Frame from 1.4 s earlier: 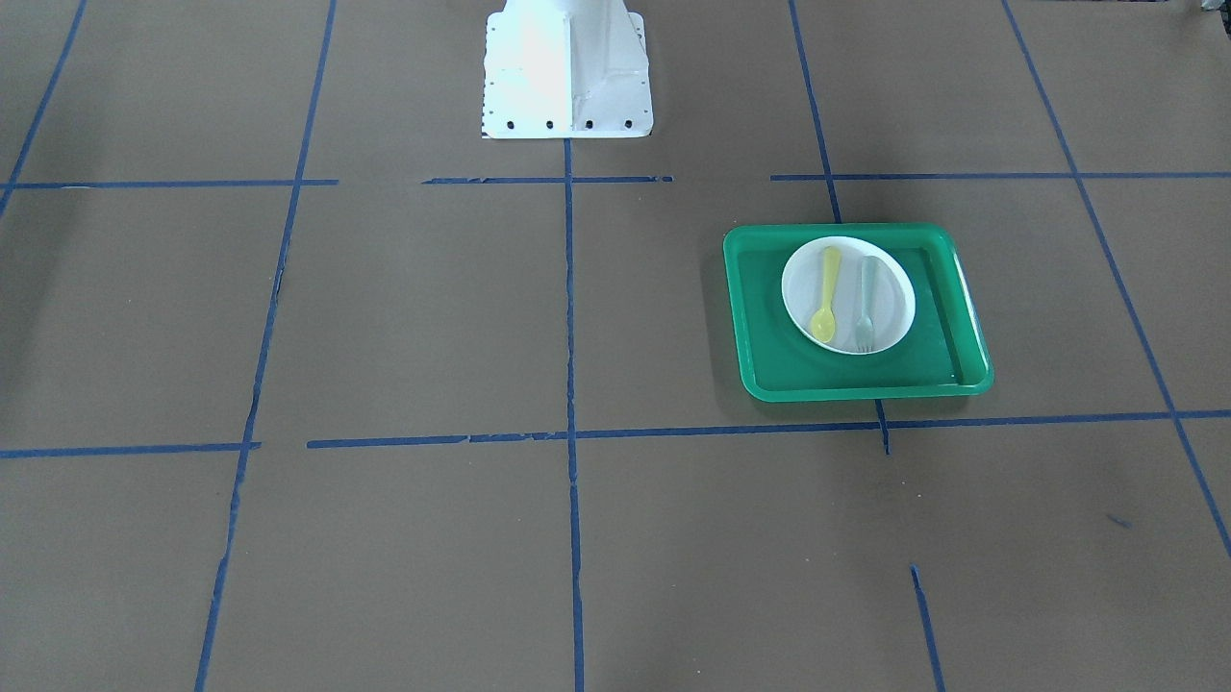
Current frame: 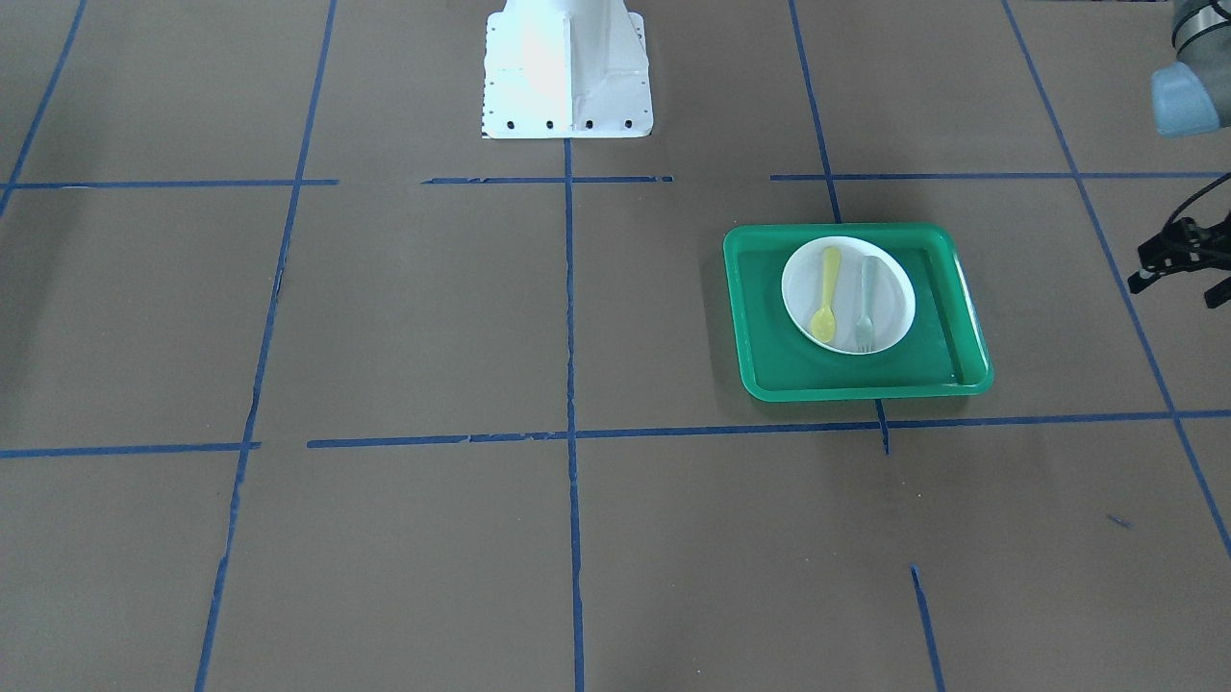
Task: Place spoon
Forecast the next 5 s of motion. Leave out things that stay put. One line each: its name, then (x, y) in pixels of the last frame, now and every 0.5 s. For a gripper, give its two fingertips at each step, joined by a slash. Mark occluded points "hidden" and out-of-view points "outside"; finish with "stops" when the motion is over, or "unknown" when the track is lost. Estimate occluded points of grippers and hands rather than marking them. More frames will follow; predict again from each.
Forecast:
yellow plastic spoon: (827, 298) (827, 298) (827, 298) (827, 298) (827, 298) (828, 297) (829, 295) (807, 301) (775, 311) (776, 322) (777, 328)
robot's left gripper: (1208, 303)/(1137, 289) (1016, 310)/(955, 291) (901, 304)/(852, 287) (859, 315)/(813, 299) (847, 315)/(808, 302) (840, 313)/(811, 303) (830, 307)/(820, 304) (806, 299)/(796, 297) (777, 317)/(767, 318) (777, 332)/(767, 332) (779, 333)/(763, 334)

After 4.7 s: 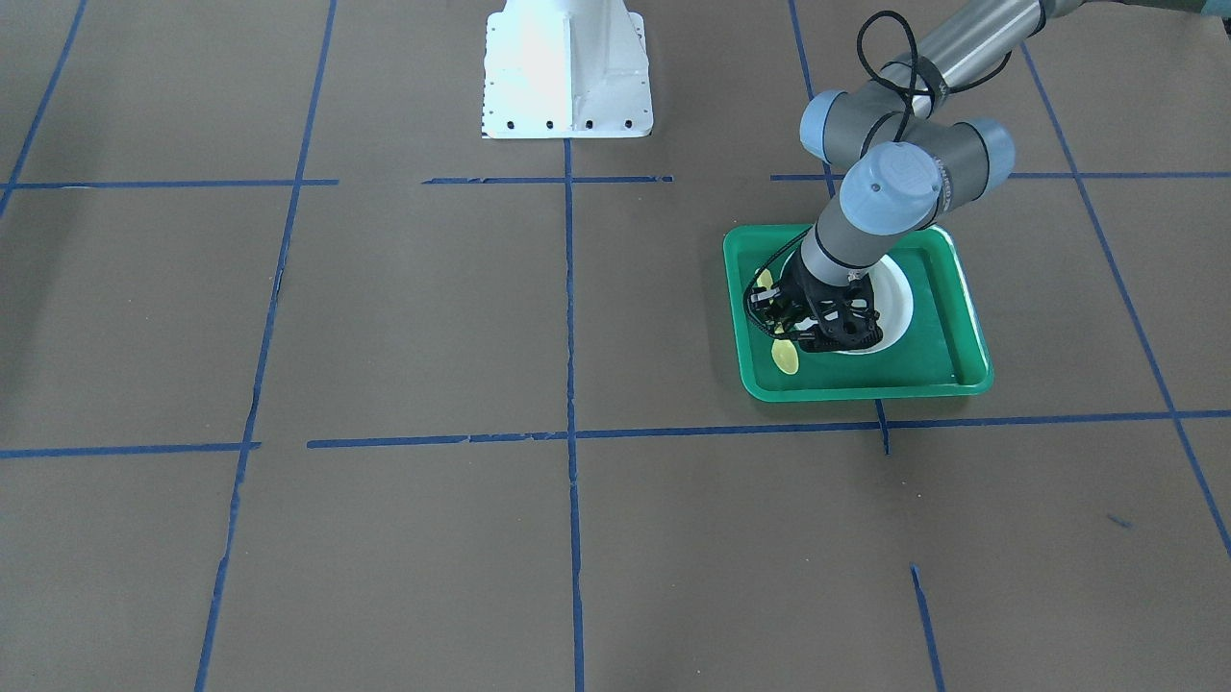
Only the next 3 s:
robot's left gripper: (777, 334)/(766, 334) (790, 334)/(760, 336) (884, 355)/(853, 358) (1124, 345)/(1088, 342) outside outside outside

